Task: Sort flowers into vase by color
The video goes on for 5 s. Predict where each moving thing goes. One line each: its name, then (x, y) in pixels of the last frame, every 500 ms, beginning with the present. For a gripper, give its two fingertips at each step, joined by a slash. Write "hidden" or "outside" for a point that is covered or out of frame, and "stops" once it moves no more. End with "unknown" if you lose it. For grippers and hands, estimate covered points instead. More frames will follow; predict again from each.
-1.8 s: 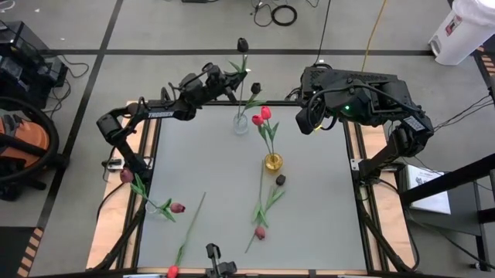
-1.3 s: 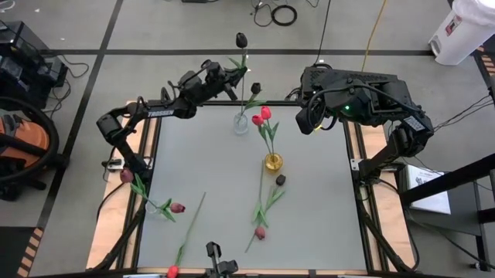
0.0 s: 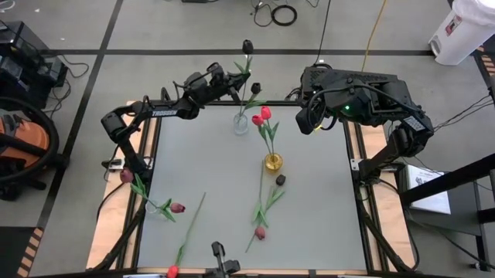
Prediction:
black tulip: (244, 79) (248, 84) (249, 86) (251, 91) (252, 94) (251, 96) (250, 98) (248, 100) stops
robot's left gripper: (250, 74)/(250, 74) (254, 82)/(254, 83) (254, 83)/(255, 85) (255, 87)/(256, 90) (255, 89)/(256, 91) (255, 93)/(256, 95) (249, 90)/(250, 92) (246, 101)/(247, 103) (237, 94)/(238, 97) (223, 96)/(223, 99) (198, 113)/(198, 116)
robot's right gripper: (296, 101)/(303, 94) (296, 101)/(303, 94) (296, 101)/(303, 94) (296, 101)/(303, 94) (298, 102)/(305, 94) (300, 103)/(307, 95) (301, 104)/(308, 96) (302, 102)/(309, 95) (302, 102)/(309, 94) (302, 105)/(308, 97) (317, 104)/(323, 96)

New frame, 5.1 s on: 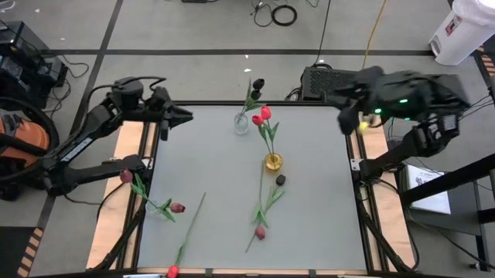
robot's left gripper: (193, 115)/(193, 118) (172, 120)/(173, 124) (164, 120)/(165, 122) (160, 113)/(161, 113) stops
robot's right gripper: (326, 101)/(332, 93) (354, 99)/(360, 92) (333, 133)/(336, 126) (316, 156)/(316, 152) (301, 164)/(304, 165) (280, 187)/(286, 189) (275, 191)/(283, 193) (272, 197)/(280, 198) (275, 190)/(282, 192) (271, 189)/(279, 190) (271, 193)/(279, 194)

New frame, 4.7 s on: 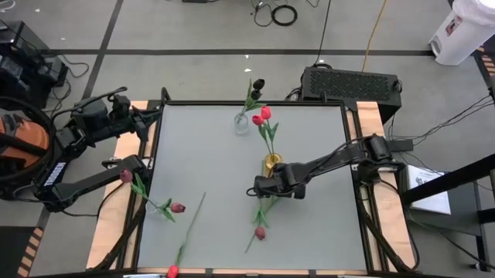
black tulip: (267, 209) (267, 209) (267, 209) (267, 209) (267, 209) (267, 209) (267, 209) (267, 209) (274, 213) (275, 214) (276, 205)
robot's right gripper: (270, 191)/(278, 192) (271, 192)/(279, 193) (270, 189)/(277, 190) (270, 191)/(277, 192) (269, 191)/(277, 192) (268, 192)/(276, 193) (269, 192)/(276, 193) (269, 192)/(275, 193) (273, 194)/(273, 194) (276, 196)/(276, 196) (281, 190)/(281, 190)

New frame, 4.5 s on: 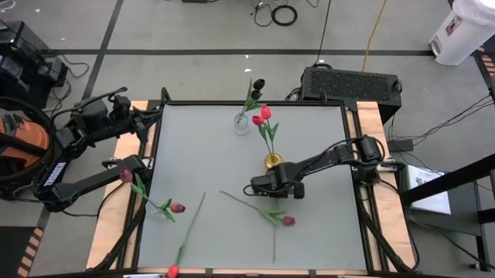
black tulip: (275, 214) (276, 205) (277, 197) (279, 188) (284, 179) (292, 160) (299, 139) (297, 122) (281, 119) (264, 117) (249, 113)
dusky pink tulip: (263, 211) (260, 206) (257, 201) (254, 201) (251, 203) stops
robot's left gripper: (160, 113)/(162, 115) (160, 113)/(162, 115) (160, 113)/(162, 115) (161, 113)/(163, 116) (161, 113)/(163, 116) (161, 112)/(163, 114) (158, 97)/(159, 99) (176, 98)/(176, 100) (192, 100)/(190, 103) (208, 103)/(202, 108) (220, 108)/(214, 114)
robot's right gripper: (276, 196)/(276, 196) (281, 190)/(281, 190) (286, 180)/(286, 180) (294, 166)/(294, 166) (295, 161)/(295, 161) (302, 144)/(302, 144) (303, 129)/(303, 129) (301, 112)/(301, 112) (289, 107)/(289, 107) (271, 107)/(271, 107) (249, 103)/(249, 103)

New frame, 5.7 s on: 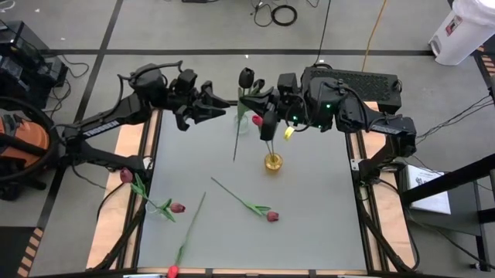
black tulip: (241, 109) (242, 111) (242, 112) (239, 112) (234, 114) (234, 114) (234, 114) (234, 112) (233, 105) (232, 87) (237, 76)
robot's left gripper: (229, 106)/(224, 113) (237, 112)/(232, 119) (239, 106)/(235, 113) (241, 107)/(237, 115) (241, 108)/(237, 116) (241, 109)/(237, 117) (239, 112)/(239, 113) (239, 113)/(239, 113) (239, 106)/(239, 106) (234, 85)/(234, 85) (244, 77)/(244, 77)
robot's right gripper: (240, 98)/(240, 98) (240, 101)/(240, 101) (241, 103)/(241, 103) (240, 100)/(240, 100) (231, 103)/(231, 103) (232, 103)/(232, 103) (232, 103)/(232, 103) (233, 104)/(233, 104) (242, 104)/(245, 98) (258, 108)/(262, 101) (265, 123)/(270, 116)

